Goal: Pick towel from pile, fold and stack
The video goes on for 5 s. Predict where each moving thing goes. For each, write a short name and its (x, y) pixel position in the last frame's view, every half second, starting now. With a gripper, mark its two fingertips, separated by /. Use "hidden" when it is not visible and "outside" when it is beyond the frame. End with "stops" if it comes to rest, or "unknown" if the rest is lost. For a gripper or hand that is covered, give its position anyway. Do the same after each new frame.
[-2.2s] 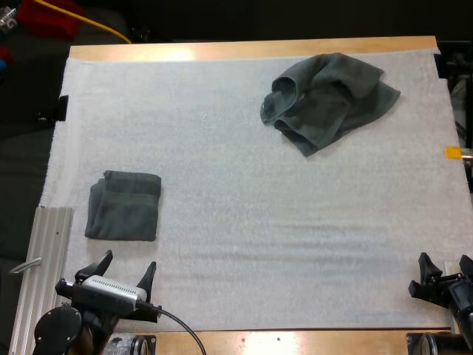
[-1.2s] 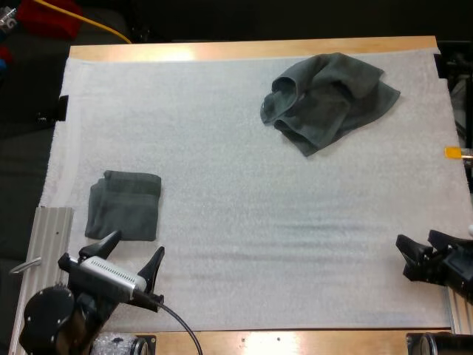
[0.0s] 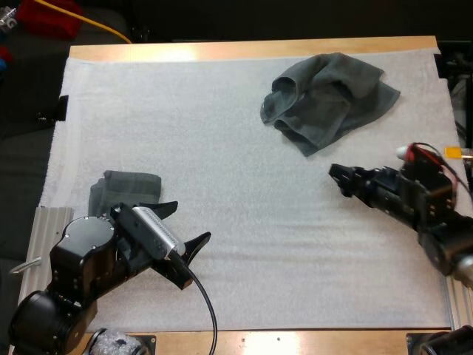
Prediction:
dark grey towel: (336, 109) (336, 109) (336, 109) (336, 109) (336, 109) (335, 109) (333, 114) (338, 123) (333, 137) (300, 159) (268, 182)
robot's right gripper: (336, 170)/(363, 166) (324, 153)/(347, 158) (314, 134)/(336, 141) (319, 135)/(340, 146) (313, 129)/(331, 142) (318, 138)/(320, 139) (324, 123)/(326, 123) (337, 96)/(339, 96) (352, 84)/(354, 83) (295, 113)/(297, 111) (278, 160)/(280, 159)

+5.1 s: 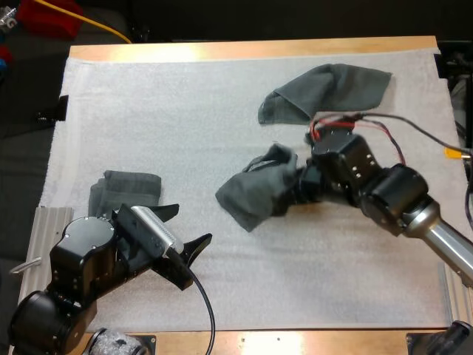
dark grey towel: (262, 186) (274, 186) (283, 188) (287, 189) stops
robot's left gripper: (181, 212)/(211, 234) (189, 217)/(216, 241) (212, 223)/(235, 242) (223, 247)/(244, 257) (229, 248)/(249, 253) (252, 251)/(273, 256) (257, 238)/(279, 241) (256, 230)/(279, 234) (260, 231)/(278, 233) (264, 234)/(274, 235) (264, 237)/(264, 237)
robot's right gripper: (287, 171)/(289, 169) (334, 197)/(336, 196) (358, 194)/(361, 193) stops

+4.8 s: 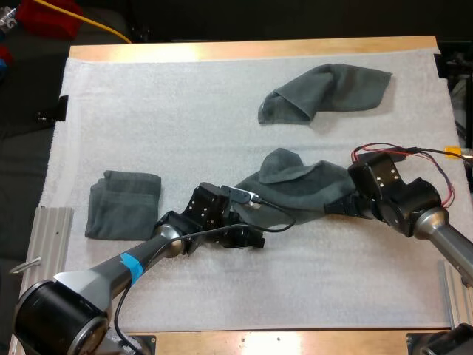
dark grey towel: (287, 189) (291, 195) (295, 201) (296, 209) (301, 218) (307, 228) (314, 232) (322, 231) (325, 233) stops
robot's left gripper: (266, 236)/(267, 236) (250, 238)/(250, 238) (247, 215)/(247, 215) (235, 209)/(235, 209) (225, 208)/(225, 208) (233, 242)/(253, 262) (274, 249)/(293, 280) (273, 255)/(291, 284) (296, 274)/(315, 297) (306, 278)/(328, 286) (308, 282)/(331, 285)
robot's right gripper: (358, 194)/(361, 193) (352, 198)/(354, 197) (344, 213)/(346, 212) (346, 205)/(349, 204) (348, 208)/(350, 207) (351, 214)/(353, 213) (377, 210)/(379, 209) (414, 208)/(417, 208) (407, 226)/(409, 226) (402, 228)/(405, 227) (401, 228)/(403, 227)

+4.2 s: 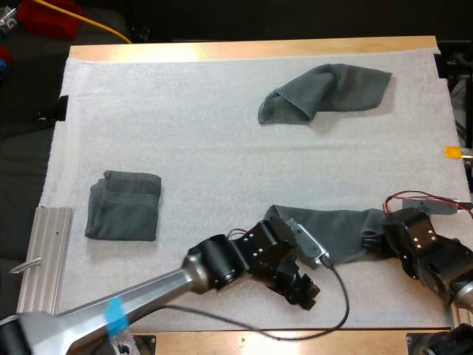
dark grey towel: (325, 234) (325, 234) (325, 234) (325, 234) (325, 234) (326, 235) (329, 239) (320, 231) (306, 221) (295, 226) (295, 251)
robot's left gripper: (305, 277)/(327, 294) (309, 280)/(332, 285) (310, 274)/(333, 278) (311, 269)/(334, 272) (312, 257)/(335, 260) (321, 259)/(327, 260) (324, 264)/(324, 264) (289, 239)/(289, 239) (268, 222)/(268, 222) (247, 228)/(247, 228) (249, 264)/(249, 264)
robot's right gripper: (403, 227)/(406, 227) (401, 228)/(403, 228) (401, 226)/(404, 225) (398, 226)/(401, 225) (395, 227)/(398, 226) (395, 227)/(398, 226) (390, 229)/(392, 228) (367, 211)/(369, 210) (350, 213)/(352, 212) (337, 209)/(340, 207) (338, 240)/(340, 238)

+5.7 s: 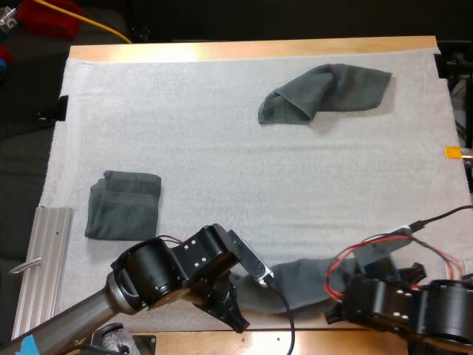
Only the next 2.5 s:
dark grey towel: (293, 286) (289, 266) (282, 240) (278, 232) (274, 224) (271, 220)
robot's left gripper: (237, 297)/(238, 297) (239, 255)/(239, 255) (234, 214)/(234, 214) (227, 195)/(227, 195) (233, 187)/(234, 186) (218, 165)/(227, 143)
robot's right gripper: (345, 272)/(347, 270) (330, 241)/(332, 240) (323, 200)/(325, 200) (315, 188)/(317, 188) (313, 178)/(314, 179) (306, 141)/(315, 148)

